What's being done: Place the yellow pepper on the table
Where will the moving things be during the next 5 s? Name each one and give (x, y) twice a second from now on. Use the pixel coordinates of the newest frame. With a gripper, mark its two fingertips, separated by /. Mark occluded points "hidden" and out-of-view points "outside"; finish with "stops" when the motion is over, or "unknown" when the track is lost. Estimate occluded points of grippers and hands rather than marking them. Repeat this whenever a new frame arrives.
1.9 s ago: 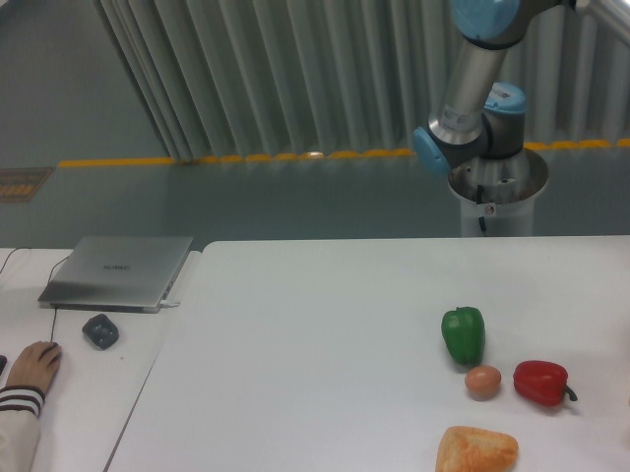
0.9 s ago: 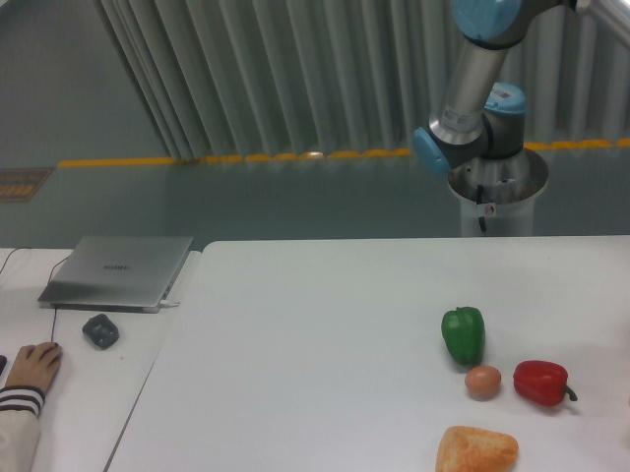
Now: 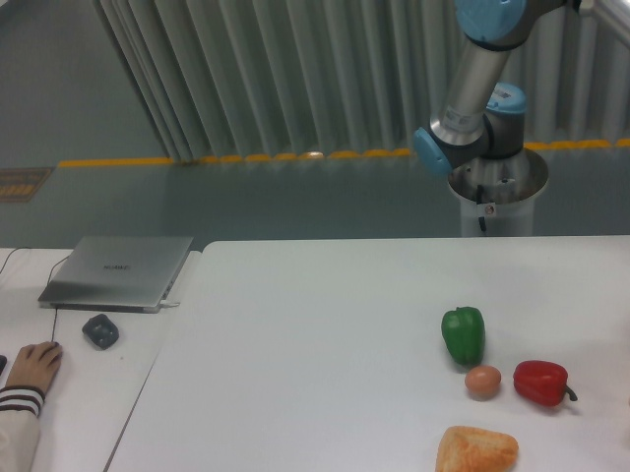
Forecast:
yellow bell pepper: hidden hidden hidden hidden hidden (627, 304) (601, 299) (572, 308) (556, 319) (545, 324) (540, 328)
gripper: outside outside outside outside outside outside (613, 298)/(595, 283) (580, 311)/(565, 295) (574, 324)/(557, 309) (562, 328)/(543, 311) (558, 332)/(535, 311)

